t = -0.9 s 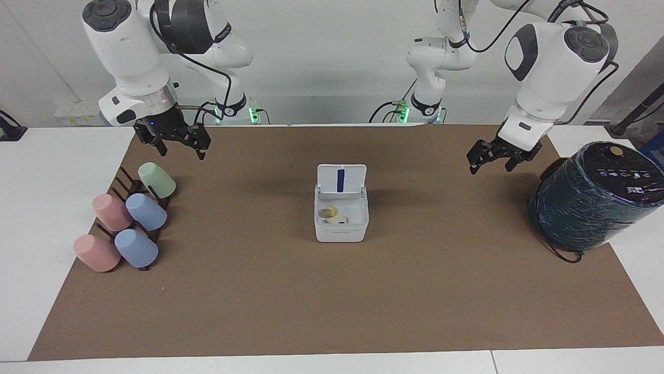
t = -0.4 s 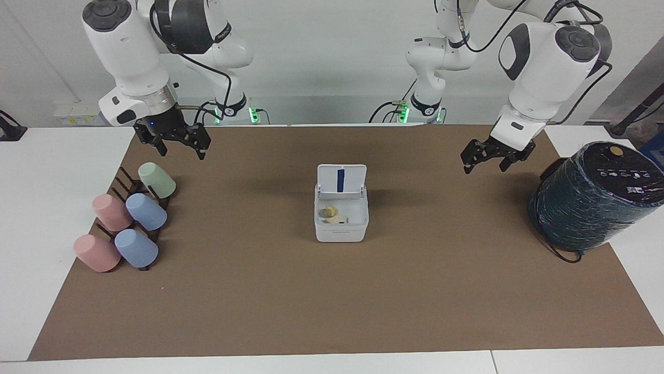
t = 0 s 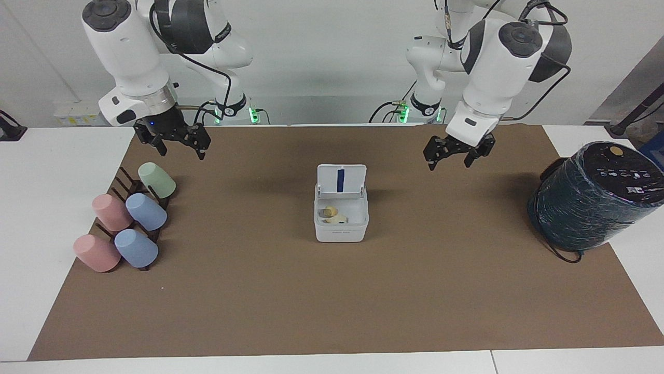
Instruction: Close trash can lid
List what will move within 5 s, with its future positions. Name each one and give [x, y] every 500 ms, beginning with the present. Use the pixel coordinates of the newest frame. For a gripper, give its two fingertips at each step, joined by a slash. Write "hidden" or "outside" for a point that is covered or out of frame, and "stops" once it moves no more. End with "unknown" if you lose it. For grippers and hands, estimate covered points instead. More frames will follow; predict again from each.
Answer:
white trash can lid: [341, 179] [341, 179] [341, 179] [341, 180] [340, 189] [340, 203] stops
right gripper: [432, 170]/[468, 167] [396, 157]/[404, 157] [366, 155]/[370, 155] [353, 167]/[356, 167] [344, 190]/[348, 190] [340, 208]/[343, 208] [339, 212]/[342, 212] [341, 213]/[344, 213] [361, 209]/[364, 209] [415, 204]/[420, 204] [465, 187]/[477, 186]

